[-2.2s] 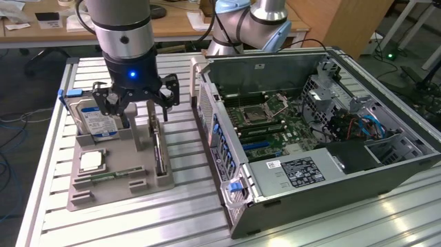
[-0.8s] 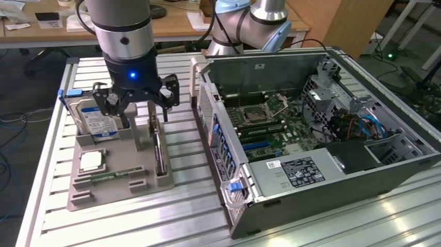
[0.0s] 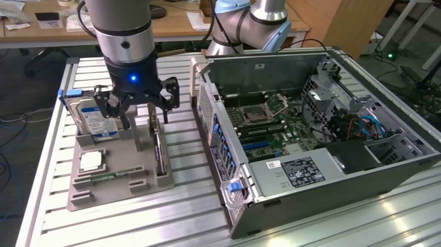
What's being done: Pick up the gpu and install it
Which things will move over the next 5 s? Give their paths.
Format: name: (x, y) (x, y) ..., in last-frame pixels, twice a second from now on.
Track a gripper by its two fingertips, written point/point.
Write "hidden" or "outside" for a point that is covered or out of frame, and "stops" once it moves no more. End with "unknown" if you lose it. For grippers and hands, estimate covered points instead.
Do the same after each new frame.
gripper: (163, 121)/(127, 127) (163, 122)/(127, 127) (165, 123)/(129, 128) (166, 127)/(130, 132) (167, 130)/(131, 135) (168, 133)/(133, 138) (169, 136)/(134, 141) (170, 139)/(136, 144) (171, 141)/(138, 146) (171, 144)/(138, 148) (172, 146)/(139, 151)

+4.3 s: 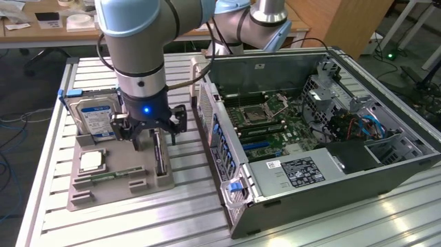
gripper: (171, 143)/(138, 147) (172, 145)/(139, 150) (172, 148)/(139, 152) (172, 150)/(140, 154) (172, 150)/(140, 155) (168, 152)/(144, 155) stops

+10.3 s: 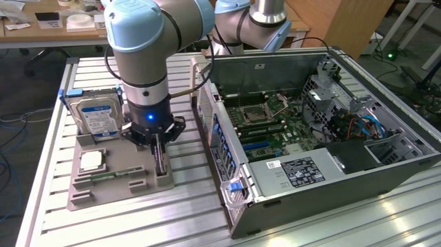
graphics card: (157, 143) (157, 143) (157, 143) (157, 141) (156, 137) (155, 133) (154, 127) (153, 121) (152, 113) (151, 106) (150, 98)
gripper: (162, 151)/(154, 152) (162, 151)/(154, 152) (162, 151)/(154, 152) (162, 148)/(153, 149) (161, 144)/(153, 145) (160, 139)/(152, 140) (160, 133)/(151, 134) (159, 126)/(149, 127) (158, 118)/(148, 119) (157, 110)/(147, 111) (155, 102)/(145, 103)

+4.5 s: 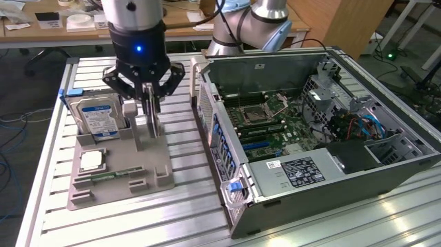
graphics card: (151, 106) (150, 98) (148, 90) (147, 82) (146, 74) stops
gripper: (157, 110)/(147, 111) (155, 102)/(145, 103) (154, 93)/(143, 94) (153, 84)/(142, 84) (152, 76)/(141, 77) stops

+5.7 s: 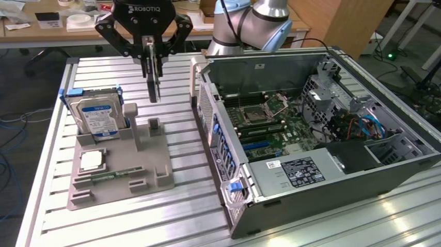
graphics card: (152, 72) (157, 72) (163, 71) (168, 70) (175, 70) (182, 69) (189, 69) (197, 68) (206, 68) (214, 67) (221, 67)
gripper: (158, 74)/(146, 75) (163, 74)/(151, 74) (167, 73)/(156, 74) (172, 73)/(161, 73) (177, 72)/(166, 73) (184, 72)/(173, 72) (191, 71)/(180, 72) (199, 71)/(188, 71) (206, 70)/(196, 71) (213, 70)/(203, 70) (220, 69)/(210, 70)

